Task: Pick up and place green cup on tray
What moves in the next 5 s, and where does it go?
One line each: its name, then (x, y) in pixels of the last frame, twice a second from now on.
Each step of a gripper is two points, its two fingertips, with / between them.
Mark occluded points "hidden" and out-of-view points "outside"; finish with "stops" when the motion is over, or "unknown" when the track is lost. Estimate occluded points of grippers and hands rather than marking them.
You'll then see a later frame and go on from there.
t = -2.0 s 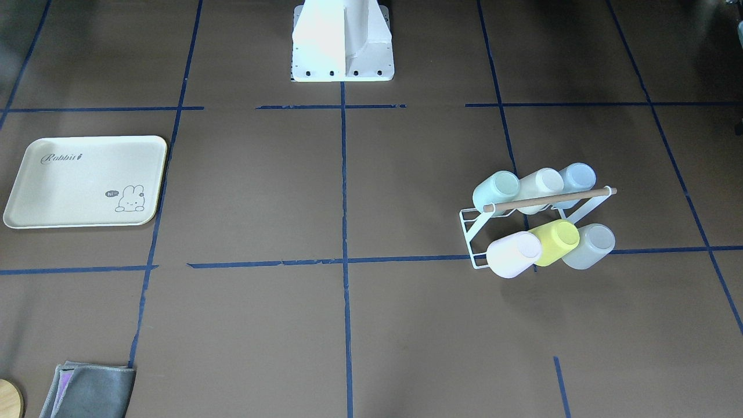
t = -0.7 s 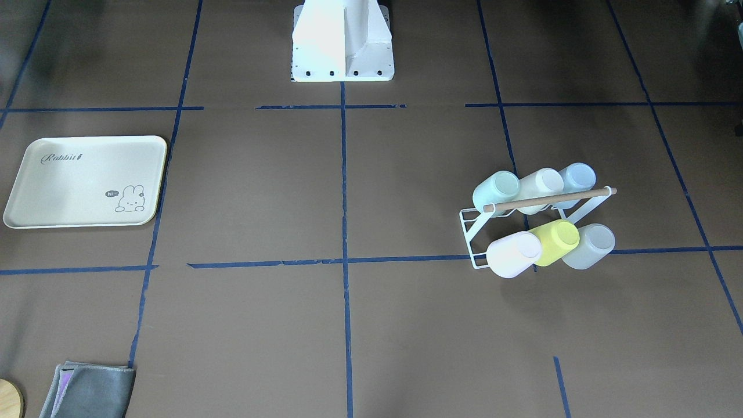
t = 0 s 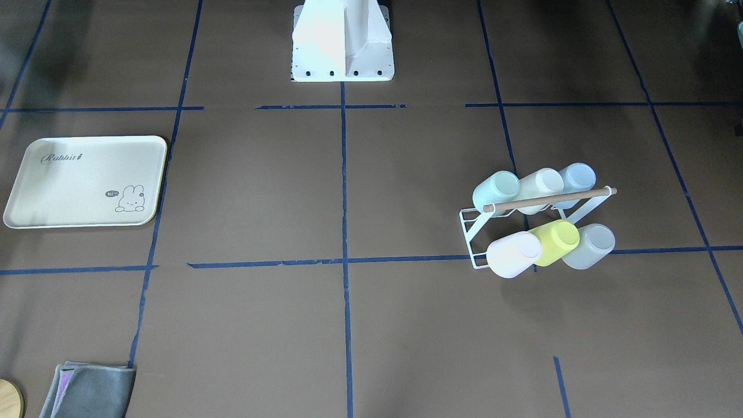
white rabbit tray: (86, 181) (86, 181) (86, 181) (86, 181) (86, 181) (87, 181) (93, 181) (98, 180) (117, 182) (191, 189) (265, 196)
robot's right gripper: outside (26, 173)/outside (34, 173)/(8, 178) (36, 175)/(15, 178) (35, 175)/(18, 178) (42, 171)/(27, 174) (33, 172)/(30, 173) (32, 173)/(30, 173) (42, 176)/(41, 176) (94, 185)/(92, 186) (187, 188)/(185, 189)

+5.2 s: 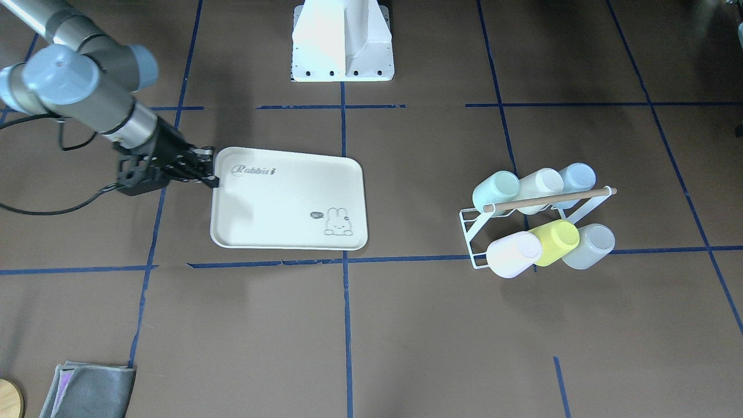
white rabbit tray: (289, 199) (320, 186) (332, 181) stops
robot's left gripper: outside/(740, 133) outside/(740, 133) outside/(740, 133) outside/(740, 133) outside/(741, 133) outside/(742, 137) outside outside (729, 190)/(674, 161) (628, 198)/(581, 164) (559, 187)/(518, 153)
robot's right gripper: (218, 184)/(216, 184) (264, 170)/(262, 170) (270, 167)/(263, 169) (252, 164)/(215, 170) (133, 168)/(81, 181) outside outside outside stops

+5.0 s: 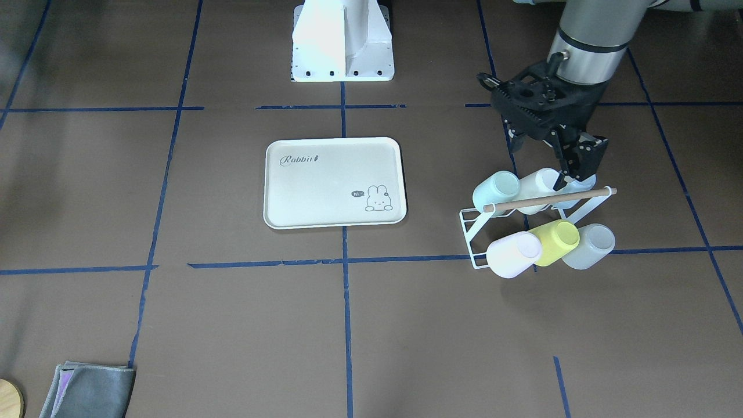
robot's left gripper: (557, 187)/(517, 153) (537, 188)/(514, 158) (533, 176)/(537, 147) (518, 169)/(530, 140) (514, 161)/(534, 130) (501, 173)/(524, 142) (496, 187)/(519, 156) (491, 199)/(514, 168) (496, 206)/(517, 176) (494, 215)/(514, 187) (493, 216)/(513, 187)

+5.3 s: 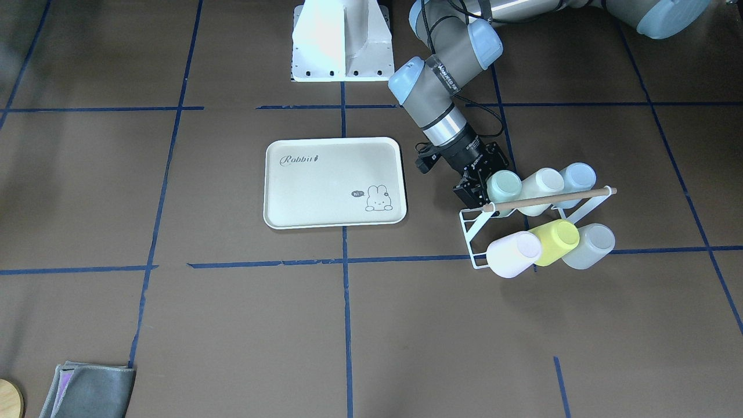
pale green cup: (502, 193) (504, 191) (510, 184) (525, 168) (518, 147) (498, 124) (461, 117) (408, 137) (376, 159) (367, 165) (358, 172)
robot's left gripper: (496, 215)/(512, 190) (497, 213)/(511, 192) (501, 210)/(516, 188) (516, 195)/(532, 173) (525, 169)/(540, 149) (514, 140)/(513, 126) (469, 133)/(450, 123) (417, 156)/(388, 144) (383, 183)/(354, 164) (372, 196)/(349, 175) (360, 190)/(340, 168)

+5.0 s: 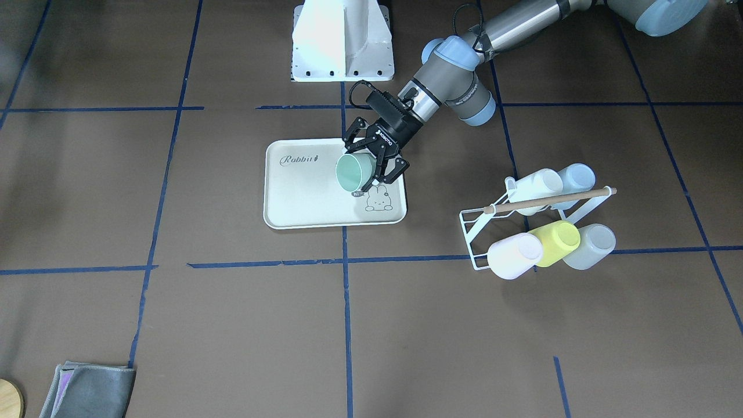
robot's left gripper: (360, 190)/(340, 168) (355, 189)/(334, 166) (352, 189)/(331, 165) (352, 189)/(331, 165) (354, 189)/(332, 165) (353, 190)/(332, 165) (352, 192)/(330, 167) (350, 189)/(325, 161) (353, 179)/(328, 147) (428, 190)/(395, 157) (575, 193)/(529, 164)

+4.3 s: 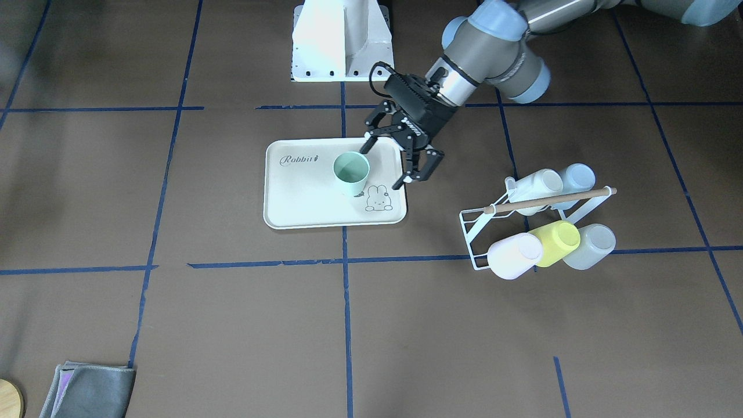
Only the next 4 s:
robot's left gripper: (392, 187)/(363, 155) (513, 189)/(471, 158) (714, 184)/(655, 164) outside outside outside outside outside outside

